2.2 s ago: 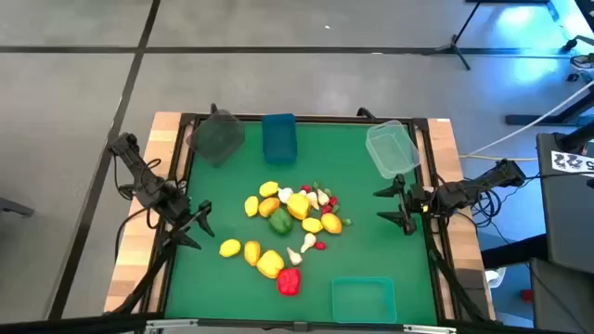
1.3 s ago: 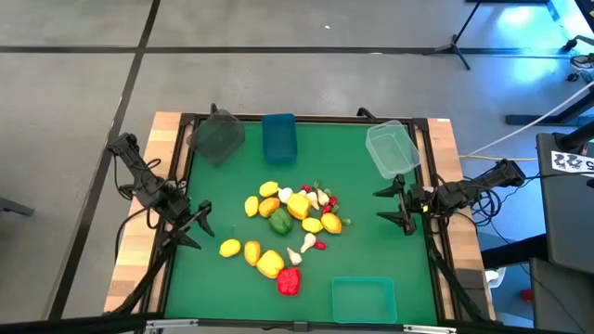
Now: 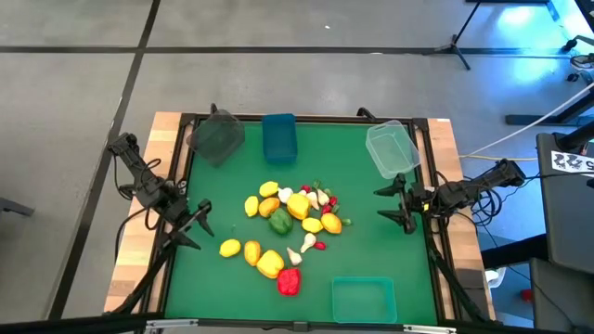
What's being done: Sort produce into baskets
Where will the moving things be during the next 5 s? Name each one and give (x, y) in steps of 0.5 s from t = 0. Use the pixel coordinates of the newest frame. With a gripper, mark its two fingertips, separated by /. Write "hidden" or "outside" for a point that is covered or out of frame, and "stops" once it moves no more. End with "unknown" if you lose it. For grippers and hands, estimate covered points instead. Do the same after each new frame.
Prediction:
robot's left gripper: (214, 238)/(201, 250) (219, 212)/(210, 226) (192, 158)/(179, 165) (196, 163)/(182, 167) (199, 163)/(185, 166) (205, 155)/(196, 166) (225, 177)/(234, 182) (232, 189)/(245, 194) (245, 198)/(257, 202) stops
robot's right gripper: (377, 210)/(374, 193) (398, 163)/(393, 158) (411, 155)/(402, 151) (407, 156)/(401, 151) (406, 157)/(400, 152) (407, 160)/(400, 154) (404, 162)/(398, 155) (402, 163)/(396, 156) stops

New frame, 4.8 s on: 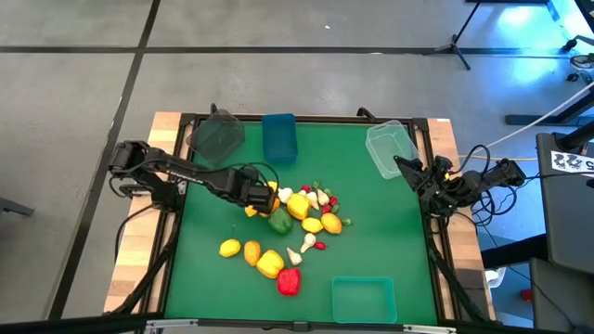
yellow lemon: (251, 206) (250, 206) (247, 207) (250, 212) (249, 214) (243, 190) (229, 154) (222, 133) (221, 131) (219, 133) hidden
robot's left gripper: (245, 197)/(257, 201) (243, 197)/(258, 202) (239, 201)/(254, 205) (245, 209)/(260, 212) (246, 212)/(257, 214) (248, 193)/(258, 195) (223, 144)/(233, 143) (212, 127)/(222, 125) (214, 129)/(226, 127) (218, 122)/(231, 121) (254, 145)/(262, 152)

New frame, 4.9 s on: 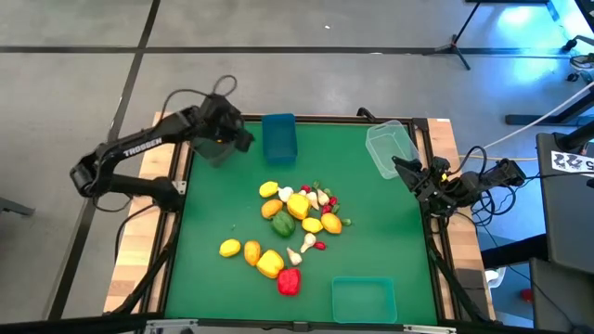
yellow lemon: (268, 189) (268, 189) (268, 189) (269, 186) (271, 185) (263, 176) (236, 143) hidden hidden (224, 145) (224, 145)
robot's left gripper: (247, 137)/(257, 142) (271, 170)/(274, 183) (267, 177)/(271, 189) (266, 182)/(272, 192) (266, 183)/(271, 192) (263, 179)/(268, 185) (229, 142)/(238, 145) (219, 132)/(229, 135) (222, 133)/(234, 136) (224, 132)/(238, 136) (256, 141)/(264, 151)

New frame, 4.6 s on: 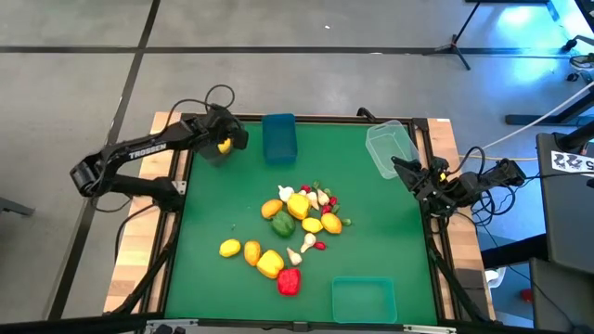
orange mango: (272, 208) (272, 208) (272, 208) (272, 208) (272, 208) (272, 208) (272, 208) (273, 208) (269, 199) (263, 184) (260, 174)
robot's left gripper: (227, 128)/(241, 133) (261, 154)/(267, 164) (265, 183)/(271, 196) (265, 191)/(274, 203) (275, 179)/(284, 192) (285, 160)/(294, 173) (267, 193)/(276, 203) (265, 202)/(273, 212) (267, 204)/(275, 214) (263, 193)/(271, 201) (233, 148)/(244, 151)

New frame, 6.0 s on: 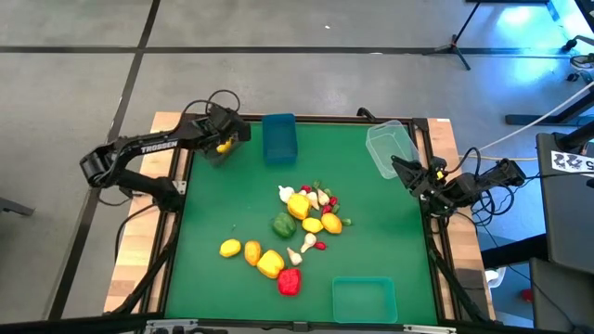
white garlic bulb: (286, 194) (286, 194) (286, 194) (286, 194) (286, 194) (286, 194) (286, 194) (286, 194) hidden hidden (274, 182)
robot's left gripper: (224, 127)/(236, 127) (223, 124)/(235, 124) (224, 124)/(236, 126) (225, 129)/(237, 131) (224, 129)/(236, 131) (223, 129)/(239, 131) (257, 138)/(268, 146) (290, 169)/(292, 184) (317, 198)/(314, 217) (318, 215)/(315, 234) (316, 215)/(315, 233)

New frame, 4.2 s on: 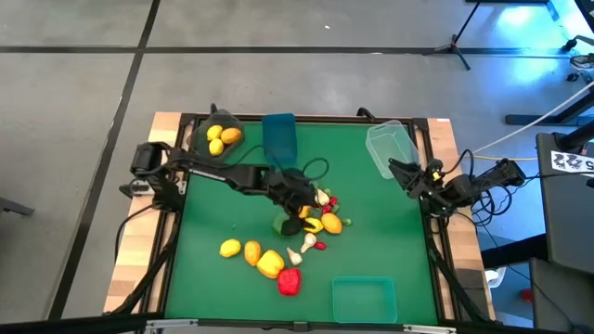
yellow lemon: (312, 225) (313, 225) (314, 225) (313, 225) (312, 223) (306, 210) (264, 176) (221, 142) hidden hidden (203, 145)
green bell pepper: (284, 225) (285, 225) (285, 226) (269, 223) (204, 211) (197, 210) stops
yellow bell pepper: (298, 206) (297, 201) (294, 198) (283, 195) (244, 191) stops
white garlic bulb: hidden (274, 182) (273, 181) (267, 178) (248, 165) stops
cream garlic bulb: (308, 242) (309, 242) (308, 244) (306, 248) (303, 255) stops
robot's left gripper: (318, 209)/(315, 228) (317, 216)/(315, 234) (315, 214)/(314, 232) (311, 219)/(308, 237) (314, 219)/(313, 232) (311, 202)/(313, 213) (247, 141)/(257, 149) (205, 137)/(217, 141) (198, 148)/(211, 149) (197, 148)/(210, 148) (200, 146)/(216, 147)

